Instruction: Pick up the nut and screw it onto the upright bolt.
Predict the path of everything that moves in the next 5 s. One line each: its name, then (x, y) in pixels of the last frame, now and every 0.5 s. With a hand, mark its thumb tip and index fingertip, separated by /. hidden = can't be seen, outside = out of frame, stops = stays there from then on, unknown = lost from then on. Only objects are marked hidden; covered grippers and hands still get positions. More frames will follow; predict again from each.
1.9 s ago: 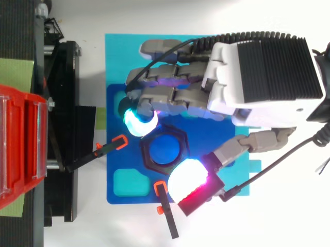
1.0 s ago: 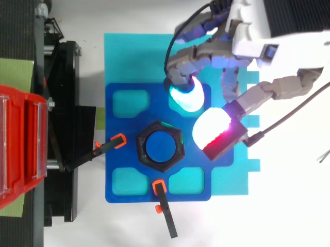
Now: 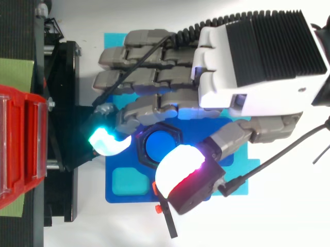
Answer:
robot hand with glowing fingertips: (174, 171)/(110, 145) (176, 175)/(121, 151) (177, 173)/(127, 150) (181, 140)/(139, 120) (188, 123)/(157, 105) (187, 122)/(138, 98) (173, 162)/(116, 130) (166, 188)/(115, 151) (166, 196)/(120, 159) (167, 187)/(121, 151) (176, 158)/(134, 126)

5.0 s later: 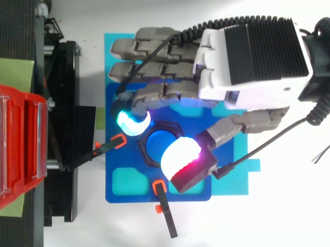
robot hand with glowing fingertips: (176, 158)/(134, 126) (179, 143)/(135, 110) (176, 153)/(126, 116) (166, 199)/(108, 155) (166, 202)/(115, 158) (171, 185)/(126, 145) (178, 160)/(137, 124) (182, 142)/(146, 108) (179, 166)/(128, 129) (177, 181)/(123, 145) (177, 179)/(124, 145)

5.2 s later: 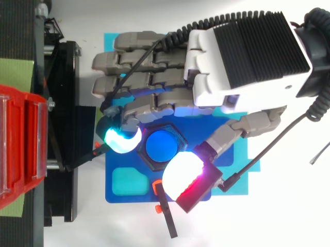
robot hand with glowing fingertips: (178, 175)/(124, 143) (183, 157)/(138, 127) (187, 139)/(152, 112) (190, 127)/(153, 101) (187, 136)/(132, 107) (175, 175)/(111, 138) (175, 182)/(119, 147) (175, 180)/(121, 146) (179, 167)/(131, 135) (190, 131)/(157, 104) (198, 109)/(163, 83)

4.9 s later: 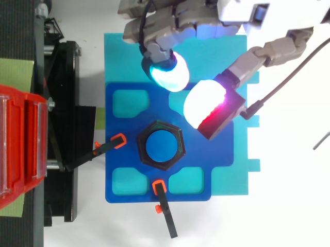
robot hand with glowing fingertips: (199, 104)/(173, 79) (192, 127)/(123, 98) (175, 181)/(117, 144) (178, 183)/(121, 147) (180, 169)/(130, 136) (186, 148)/(149, 119) (191, 143)/(150, 108) (189, 154)/(122, 107) (183, 168)/(121, 121) (181, 171)/(125, 127) (184, 160)/(135, 122)

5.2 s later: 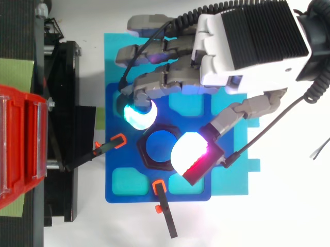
robot hand with glowing fingertips: (185, 153)/(141, 118) (188, 139)/(150, 106) (192, 139)/(134, 102) (195, 171)/(125, 132) (192, 181)/(128, 143) (185, 184)/(124, 146) (176, 185)/(118, 149) (179, 179)/(123, 143) (184, 155)/(136, 122) (192, 134)/(156, 104) (193, 132)/(127, 99)

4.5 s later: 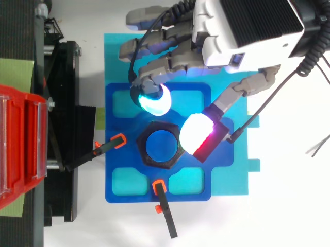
robot hand with glowing fingertips: (192, 134)/(156, 104) (193, 132)/(127, 99) (189, 142)/(117, 107) (183, 159)/(120, 124) (177, 176)/(123, 141) (178, 165)/(134, 131) (182, 147)/(147, 115) (190, 119)/(162, 92) (197, 114)/(135, 80) (183, 158)/(115, 117) (174, 182)/(109, 139)

